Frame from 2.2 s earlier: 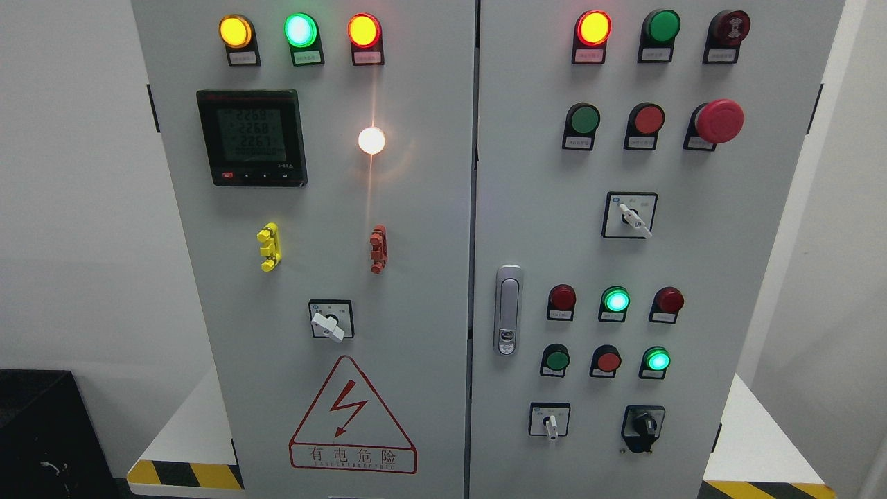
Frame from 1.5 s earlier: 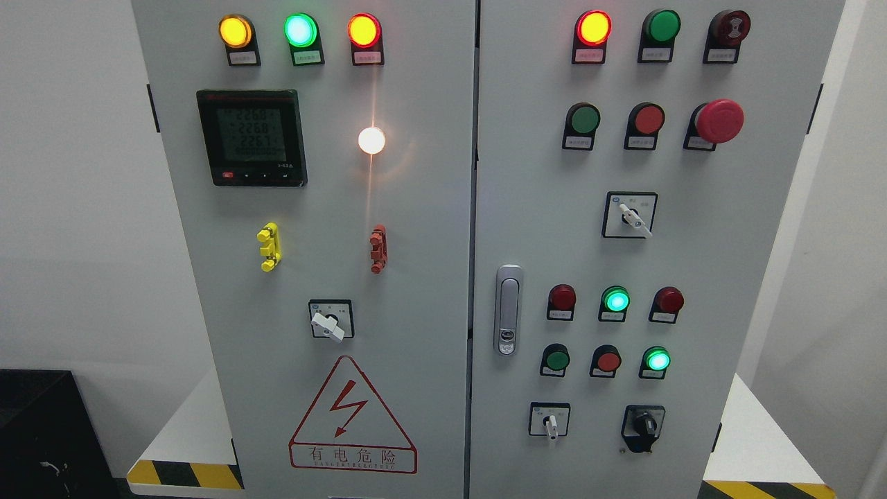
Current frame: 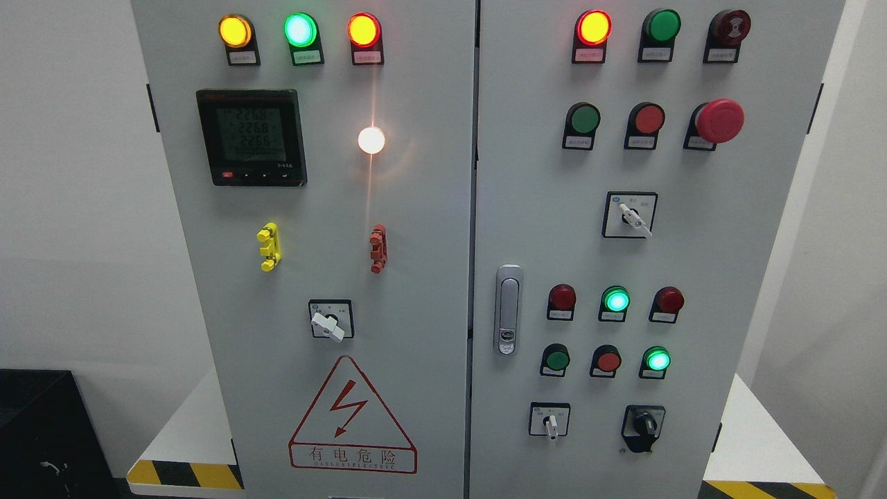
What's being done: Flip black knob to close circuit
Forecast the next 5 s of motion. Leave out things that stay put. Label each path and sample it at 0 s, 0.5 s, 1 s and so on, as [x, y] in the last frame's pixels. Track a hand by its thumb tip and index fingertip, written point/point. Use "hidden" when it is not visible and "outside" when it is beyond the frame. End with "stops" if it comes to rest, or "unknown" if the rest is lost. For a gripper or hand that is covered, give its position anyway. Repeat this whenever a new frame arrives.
grey robot hand: outside outside outside outside outside outside [615, 455]/[671, 450] [620, 449]/[676, 444] [627, 441]/[682, 437] [632, 441]/[688, 435] [637, 442]/[695, 435]

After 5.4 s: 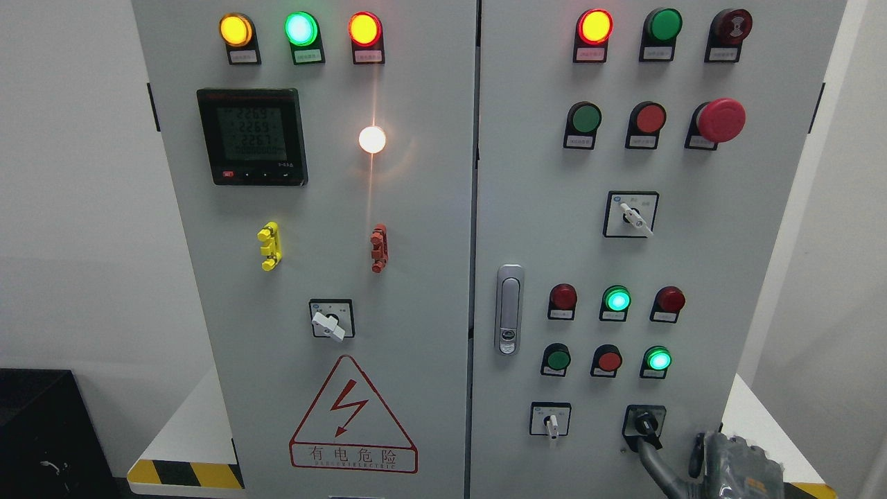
grey robot hand: [642, 444]/[700, 435] [647, 445]/[703, 435] [651, 446]/[707, 435] [641, 447]/[696, 436] [630, 447]/[686, 437] [619, 448]/[675, 438] [627, 465]/[668, 449] [635, 482]/[662, 460] [644, 497]/[657, 468] [657, 498]/[661, 470] [668, 498]/[675, 481]

